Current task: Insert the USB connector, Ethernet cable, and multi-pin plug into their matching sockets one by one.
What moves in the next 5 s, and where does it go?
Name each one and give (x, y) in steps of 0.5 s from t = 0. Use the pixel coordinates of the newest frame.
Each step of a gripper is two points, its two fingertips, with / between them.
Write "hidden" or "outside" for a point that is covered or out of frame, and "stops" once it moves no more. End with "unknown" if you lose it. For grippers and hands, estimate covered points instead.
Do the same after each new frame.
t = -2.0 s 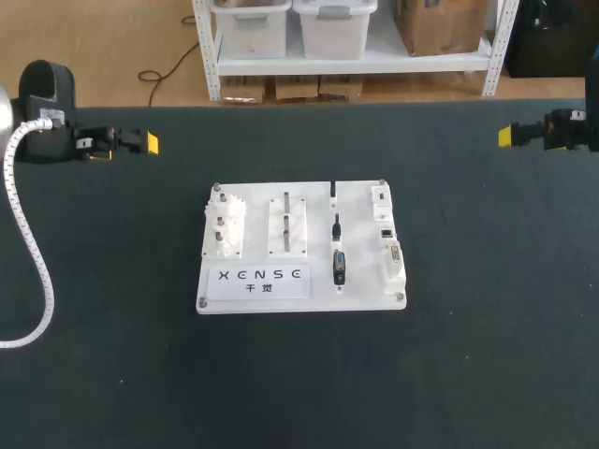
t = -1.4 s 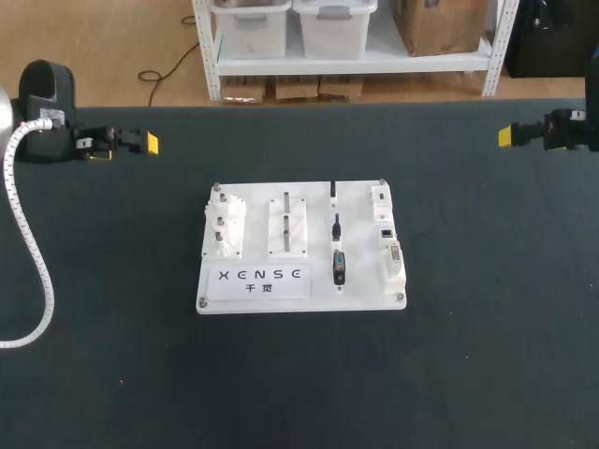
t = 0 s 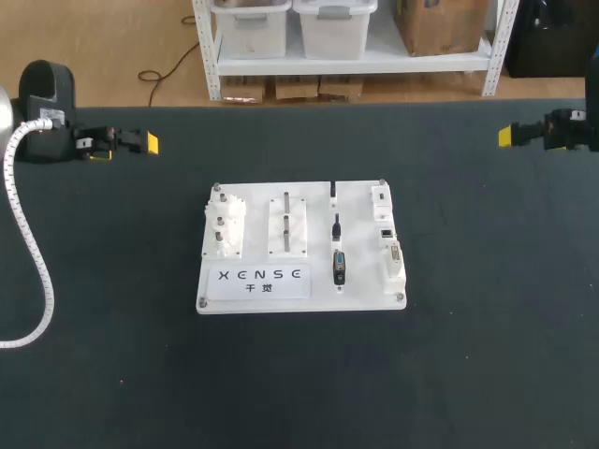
robot's right gripper: (502, 140)/(544, 143) (466, 125)/(510, 126) (366, 145)/(421, 145) (335, 180)/(392, 175) (330, 176)/(385, 175) (328, 181)/(383, 185) (316, 182)/(367, 186) (330, 190)/(354, 192) (330, 190)/(352, 192) (333, 190)/(344, 190) (334, 187)/(339, 187)

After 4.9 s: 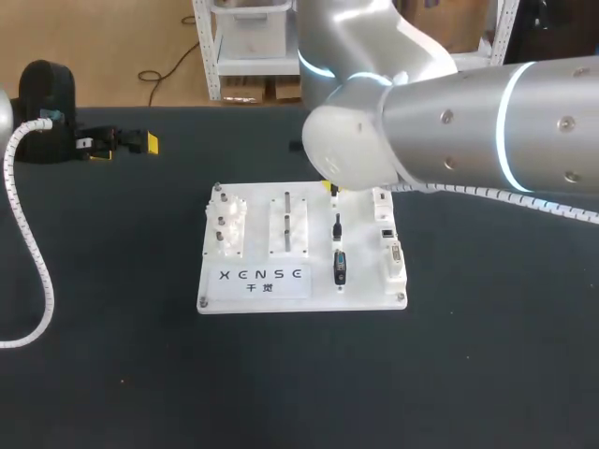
black USB connector: (334, 188) (334, 176) (373, 176) (385, 186) (385, 187) (384, 187) (385, 188) (386, 190) (385, 191) (382, 189) hidden
robot's right gripper: (334, 188)/(339, 188) (334, 174)/(339, 174) (372, 176)/(377, 176) (384, 187)/(389, 187) (384, 187)/(389, 187) (382, 186)/(387, 186) (384, 187)/(389, 187) (385, 192)/(390, 192) (385, 193)/(390, 193) (365, 176)/(395, 177) (328, 204)/(384, 205)

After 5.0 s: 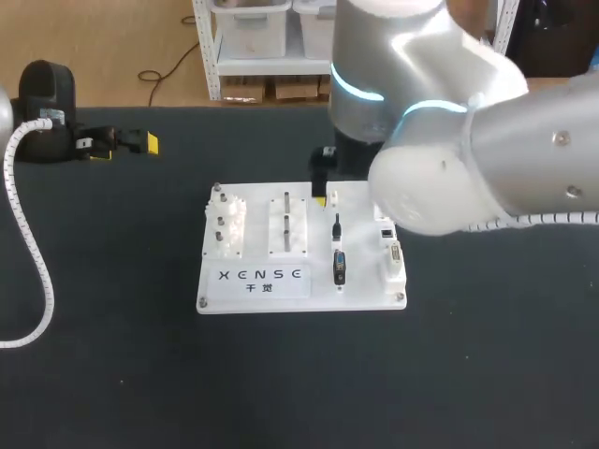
black Ethernet plug: (337, 227) (337, 227) (337, 227) (353, 218) (368, 213) (381, 220) (386, 211) (390, 217) (391, 220) (389, 221) (390, 225)
robot's right gripper: (328, 204)/(384, 205) (320, 227)/(369, 227) (334, 233)/(344, 233) (335, 218)/(343, 218) (369, 220)/(378, 219) (379, 224)/(387, 224) (383, 216)/(391, 216) (387, 222)/(396, 221) (388, 224)/(397, 224) (386, 226)/(395, 225) (387, 231)/(396, 231)

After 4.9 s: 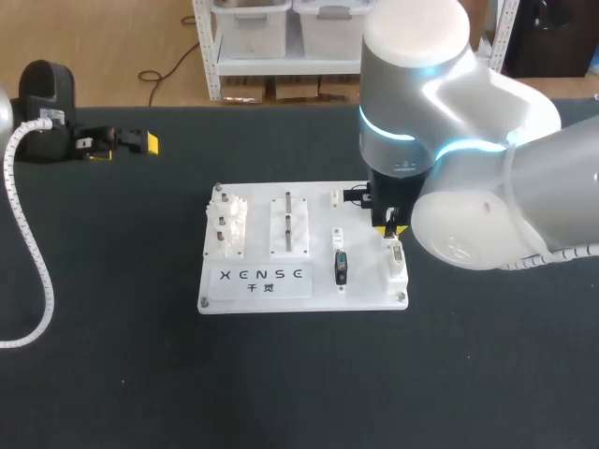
black multi-pin plug: (339, 268) (339, 268) (339, 268) (339, 268) (339, 268) (339, 268) (339, 268) (339, 268) (337, 265) (347, 255) (378, 242)
robot's right gripper: (388, 232)/(397, 231) (370, 216)/(398, 215) (336, 217)/(395, 217) (320, 247)/(379, 242) (317, 251)/(376, 249) (317, 252)/(375, 249) (317, 261)/(377, 259) (327, 266)/(367, 268) (335, 264)/(346, 264) (333, 249)/(344, 249) (369, 234)/(380, 235)

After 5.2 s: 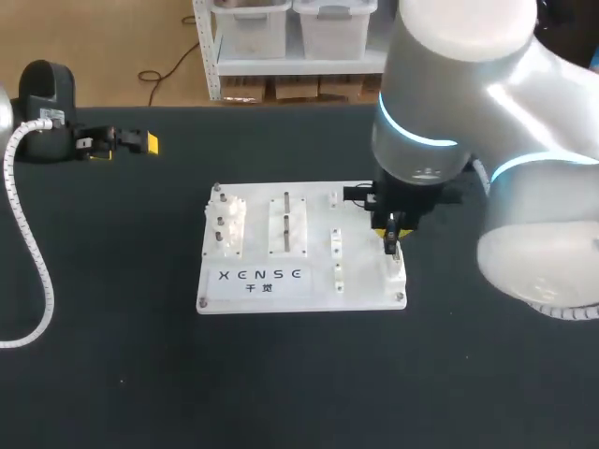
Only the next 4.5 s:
black multi-pin plug: (390, 237) (396, 241) (395, 243) (397, 244) (396, 243) (396, 244) (396, 245) (396, 246) stops
robot's right gripper: (386, 232)/(397, 232) (393, 237)/(404, 237) (392, 239)/(403, 239) (393, 241)/(404, 240) (392, 241)/(403, 240) (392, 240)/(403, 239) (394, 243)/(405, 242) (392, 243)/(403, 243) (395, 247)/(405, 247) (394, 250)/(405, 250)

